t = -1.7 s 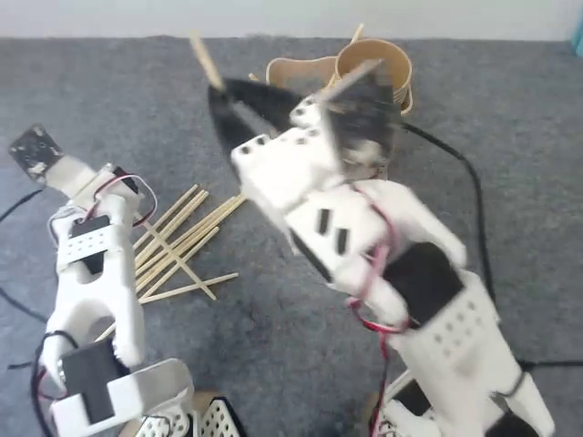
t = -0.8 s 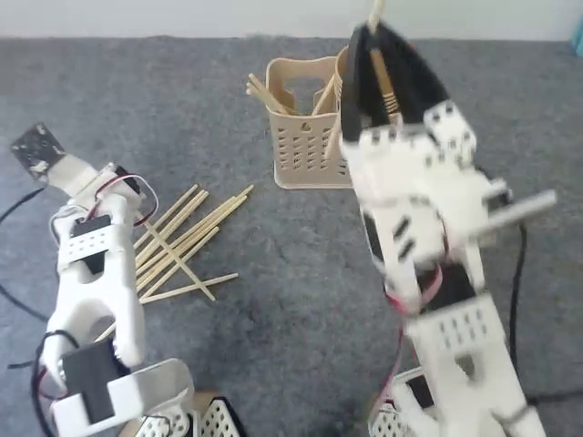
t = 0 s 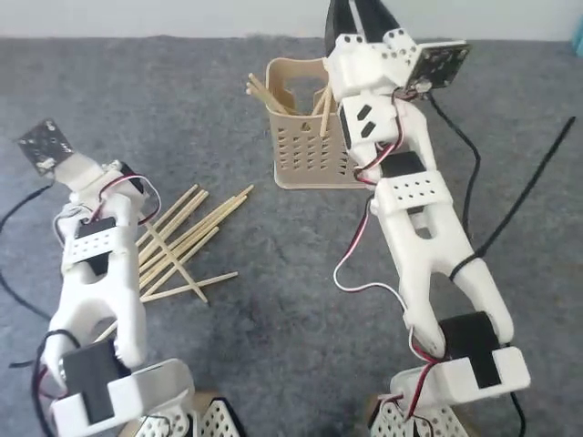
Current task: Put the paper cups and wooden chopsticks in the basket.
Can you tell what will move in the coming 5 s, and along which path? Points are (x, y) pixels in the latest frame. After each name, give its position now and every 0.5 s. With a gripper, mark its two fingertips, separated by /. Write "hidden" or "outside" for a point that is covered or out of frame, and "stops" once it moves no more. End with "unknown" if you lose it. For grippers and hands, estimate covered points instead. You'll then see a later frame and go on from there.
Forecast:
wooden chopstick: (333, 56) (333, 46) (324, 66) (300, 89) (295, 94) stops
wooden chopstick: (158, 237) (158, 237) (157, 236) (154, 236) (152, 237) (148, 192) (201, 87) (269, 58) (289, 64) (306, 84) (321, 90)
left gripper: (126, 199)/(133, 196) (126, 199)/(133, 196) (126, 198)/(132, 194) (125, 197)/(131, 193) (120, 194)/(127, 191) (89, 120)/(97, 115) (137, 20)/(148, 19) (240, 0)/(249, 0) (277, 0)/(285, 0) (248, 0)/(299, 0) (161, 51)/(223, 47)
right gripper: (337, 0)/(347, 0) (334, 0)/(345, 0) (326, 0)/(357, 0) (351, 2)/(384, 0) (383, 116)/(396, 114) (369, 199)/(375, 197) (363, 215)/(368, 212) (374, 208)/(380, 205) stops

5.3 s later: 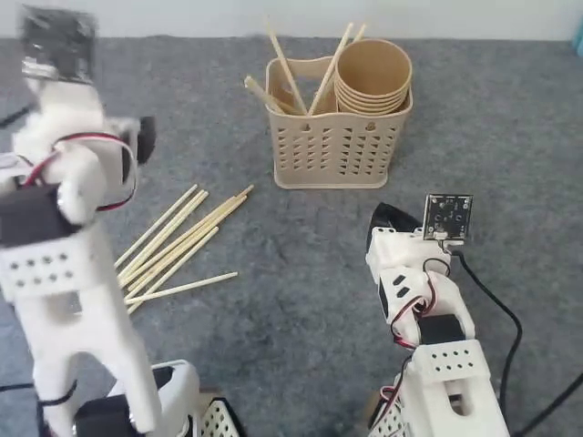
wooden chopstick: (152, 296) (152, 296) (152, 296) (152, 296) (152, 296) (153, 298) (153, 300) (154, 302) (154, 302) (150, 300) (148, 285)
left gripper: (96, 127)/(150, 118) (132, 206)/(166, 196) (150, 214)/(177, 214) (162, 206)/(183, 206) (174, 198)/(182, 200) outside outside outside outside outside outside
right gripper: (377, 206)/(383, 203) (377, 206)/(383, 203) (377, 206)/(383, 203) (377, 206)/(383, 203) (377, 206)/(383, 203) (347, 236)/(353, 231) (317, 266)/(323, 258) (279, 292)/(286, 281) (212, 303)/(219, 281) (175, 301)/(178, 287) (168, 295)/(172, 288)

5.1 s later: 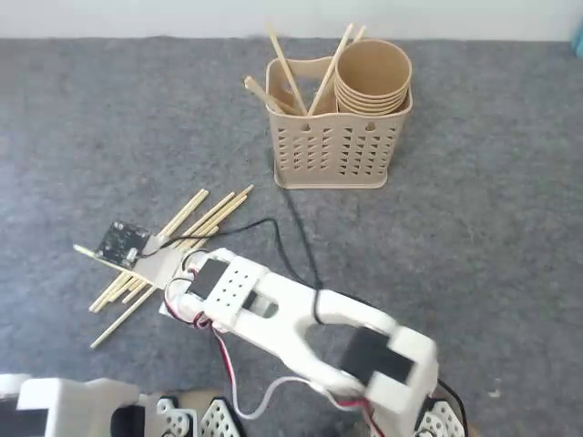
wooden chopstick: hidden hidden hidden hidden hidden hidden hidden hidden (153, 9) (258, 9) (301, 47)
wooden chopstick: (148, 281) (235, 194) (322, 107) (379, 56) (346, 58) (338, 86) (330, 113) (327, 124) stops
left gripper: outside outside outside outside outside outside outside outside (77, 0)/(91, 0) (225, 0)/(235, 0) (257, 0)/(290, 1)
right gripper: (168, 294)/(171, 288) (241, 203)/(249, 198) (314, 111)/(326, 109) (363, 64)/(375, 66) (341, 50)/(353, 52) (331, 79)/(341, 79) (321, 108)/(330, 106) (301, 169)/(309, 165) (271, 215)/(277, 211) (265, 222)/(271, 218) (265, 223)/(270, 219)

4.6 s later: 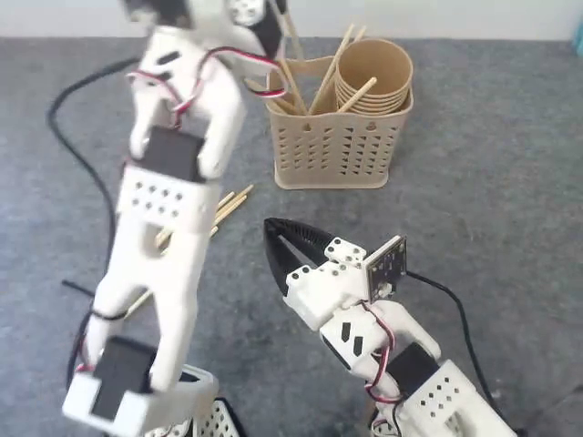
wooden chopstick: (284, 9) (305, 57) (317, 86) (314, 87) stops
left gripper: (262, 0)/(271, 0) (256, 0)/(294, 1) (230, 39)/(282, 39) (176, 136)/(219, 132) (133, 213)/(168, 207) (139, 214)/(168, 210) (145, 216)/(168, 213) (155, 220)/(181, 223) (150, 215)/(176, 216) (144, 210)/(170, 211) (143, 213)/(170, 215)

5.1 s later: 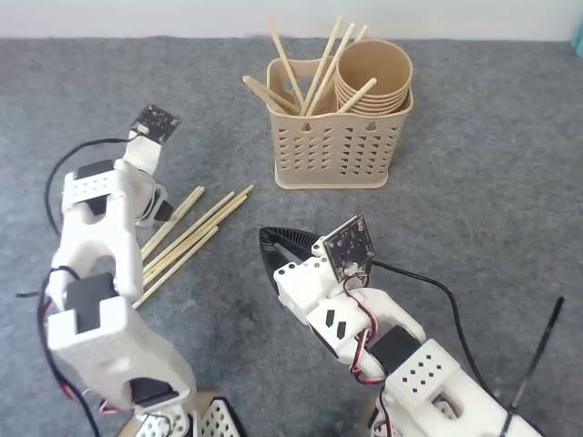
wooden chopstick: (143, 248) (145, 249) (147, 249) (147, 249) (144, 248) (131, 235) (134, 198) (147, 104) (170, 8) (257, 14) (281, 59)
wooden chopstick: (148, 250) (149, 251) (150, 252) (150, 252) (147, 250) (134, 241) (128, 239) stops
left gripper: (143, 213)/(170, 216) (137, 213)/(166, 216) (134, 213)/(164, 218) (144, 220)/(174, 228) (149, 220)/(175, 229) (152, 205)/(161, 211) (148, 172)/(158, 175) (157, 89)/(167, 89) (170, 0)/(180, 0) (260, 0)/(275, 0) (252, 8)/(291, 8)

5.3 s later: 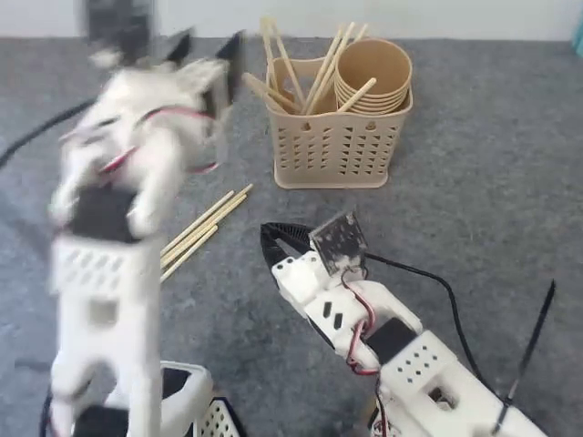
wooden chopstick: (128, 239) (128, 239) (128, 239) (128, 239) (128, 239) (128, 239) (128, 239) (128, 239) (128, 239) (126, 234) (122, 222)
wooden chopstick: (155, 287) (155, 287) (155, 287) (155, 287) (180, 289) (211, 292) (248, 277) (297, 236) (346, 225) (379, 251) (393, 254)
left gripper: (189, 30)/(242, 32) (63, 186)/(98, 171) (59, 240)/(85, 225) (62, 239)/(87, 225) (74, 235)/(100, 222) (89, 234)/(117, 220) (108, 229)/(137, 217) (130, 220)/(160, 214) (143, 207)/(173, 205) (147, 187)/(172, 186) (139, 172)/(158, 172)
right gripper: (261, 228)/(266, 223) (236, 255)/(246, 242) (207, 250)/(220, 233) (200, 245)/(212, 229) (207, 232)/(217, 222) (215, 218)/(224, 213) (237, 195)/(247, 192) (293, 157)/(305, 153) (360, 157)/(376, 154) (408, 204)/(424, 200) (432, 230)/(450, 224)

